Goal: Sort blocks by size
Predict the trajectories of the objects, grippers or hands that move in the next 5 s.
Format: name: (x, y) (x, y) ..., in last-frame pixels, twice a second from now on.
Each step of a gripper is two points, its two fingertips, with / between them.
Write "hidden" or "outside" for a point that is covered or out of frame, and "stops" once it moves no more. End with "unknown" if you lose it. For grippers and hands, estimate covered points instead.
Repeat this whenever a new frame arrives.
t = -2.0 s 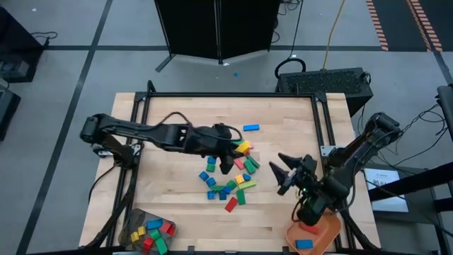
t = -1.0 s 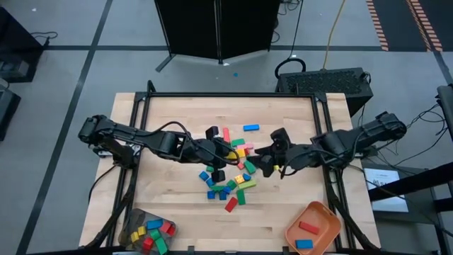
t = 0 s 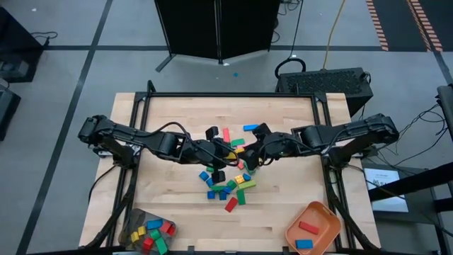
long yellow block: (234, 153) hidden hidden (316, 239) (314, 238) (307, 234) stops
robot's left gripper: (236, 150)/(237, 157) (237, 151)/(237, 156) (226, 152)/(225, 161) (226, 148)/(227, 158) (224, 167)/(223, 176) (219, 187)/(216, 195) (219, 184)/(218, 192) (220, 185)/(218, 193) (216, 185)/(215, 189) (185, 190)/(184, 195) (157, 225)/(156, 230)
robot's right gripper: (236, 153)/(242, 148) (239, 149)/(240, 148) (275, 184)/(277, 183) (315, 230)/(317, 229) (309, 221)/(320, 214) (305, 217)/(316, 210) (305, 217)/(315, 210) (306, 217)/(316, 210) (306, 215)/(316, 208) (304, 212)/(313, 204) (304, 212)/(313, 204)

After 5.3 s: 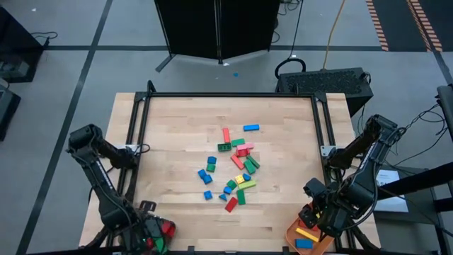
blue cube: (207, 195) (207, 195) (207, 195) hidden hidden hidden hidden hidden (165, 238) stops
robot's left gripper: (150, 230)/(147, 238) (179, 195)/(178, 209) (207, 186)/(208, 199) (210, 191)/(212, 203) (209, 197)/(210, 203) (192, 195)/(191, 202) (149, 229)/(147, 236) (148, 222)/(142, 241) (186, 179)/(181, 196) (205, 163)/(195, 175) (209, 170)/(198, 179)
robot's right gripper: (304, 212)/(313, 204) (304, 212)/(313, 204) (303, 211)/(313, 203) (302, 210)/(311, 202) (302, 210)/(311, 202) (302, 209)/(311, 201) (300, 207)/(309, 199) (300, 207)/(309, 199) (302, 205)/(311, 196) stops

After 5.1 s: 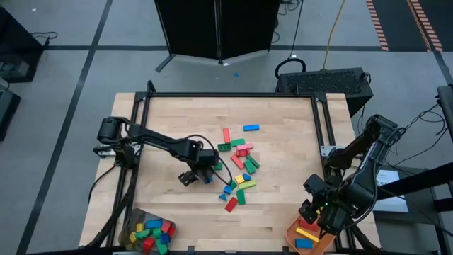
blue cube: (207, 179) (207, 179) (207, 179) (207, 179) (207, 179) (207, 179) (207, 179) (207, 179) (207, 179) (203, 181) (173, 209)
robot's left gripper: (208, 171)/(198, 180) (203, 172)/(200, 176) (184, 185)/(181, 190) (150, 227)/(147, 234) (150, 227)/(144, 243) (173, 176)/(179, 190) (201, 161)/(211, 172) (205, 169)/(215, 179) (207, 173)/(212, 178) (209, 178)/(211, 183) (162, 218)/(160, 225)

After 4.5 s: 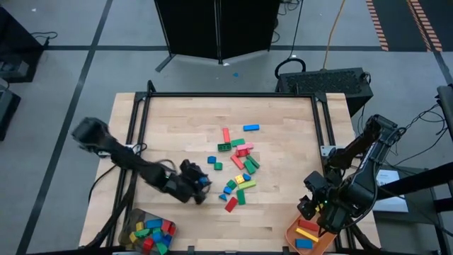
blue cube: (203, 181) (173, 209) (149, 232) (150, 237) stops
small blue block: (212, 160) (212, 160) (212, 160) (212, 160) (212, 160) (212, 160) (209, 162) (190, 182) (161, 221) (153, 243) (154, 249)
robot's left gripper: (209, 178)/(211, 183) (162, 218)/(160, 225) (153, 231)/(149, 242) (186, 181)/(186, 194) (210, 150)/(210, 162) (215, 152)/(214, 162) (213, 158)/(213, 163) (196, 179)/(194, 184) (158, 223)/(155, 229) (159, 232)/(153, 246) (199, 171)/(201, 185)
robot's right gripper: (300, 199)/(310, 191) (300, 199)/(310, 190) (299, 196)/(309, 188) (299, 196)/(308, 187) (301, 195)/(310, 186) (302, 193)/(311, 184) stops

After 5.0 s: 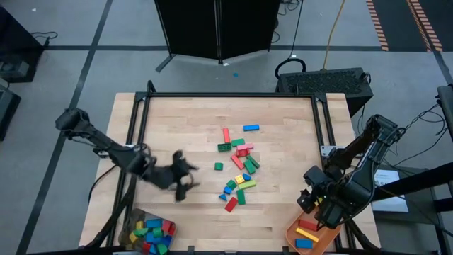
green cube: (218, 166) (218, 166) (218, 166) (208, 176) (180, 206) (153, 235) (152, 227) (158, 222) stops
robot's left gripper: (199, 171)/(201, 185) (219, 155)/(218, 168) (220, 162)/(219, 172) (221, 163)/(221, 168) (182, 202)/(179, 208) (152, 236)/(149, 242) (164, 222)/(159, 238) (207, 177)/(206, 194) (223, 193)/(218, 209) (226, 193)/(222, 209) (227, 193)/(223, 207)

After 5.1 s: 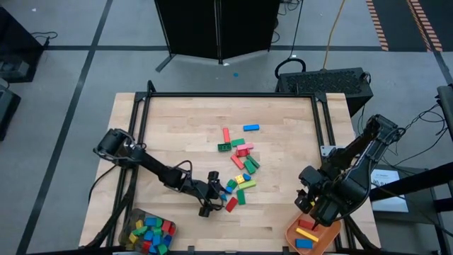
blue triangular block: (222, 197) (222, 197) (223, 196) (204, 205) (160, 231) (148, 238) stops
light blue cube: (229, 190) (232, 191) (232, 191) (232, 191) (232, 191) (232, 191) (232, 191) (232, 191) (233, 191) (236, 188) (239, 186)
robot's left gripper: (227, 193)/(224, 207) (225, 193)/(223, 206) (226, 194)/(226, 199) (215, 201)/(215, 204) (158, 236)/(156, 240) (165, 219)/(162, 232) (220, 172)/(219, 185) (232, 179)/(229, 190) (234, 184)/(231, 194) (239, 187)/(238, 192) (238, 188)/(238, 191)

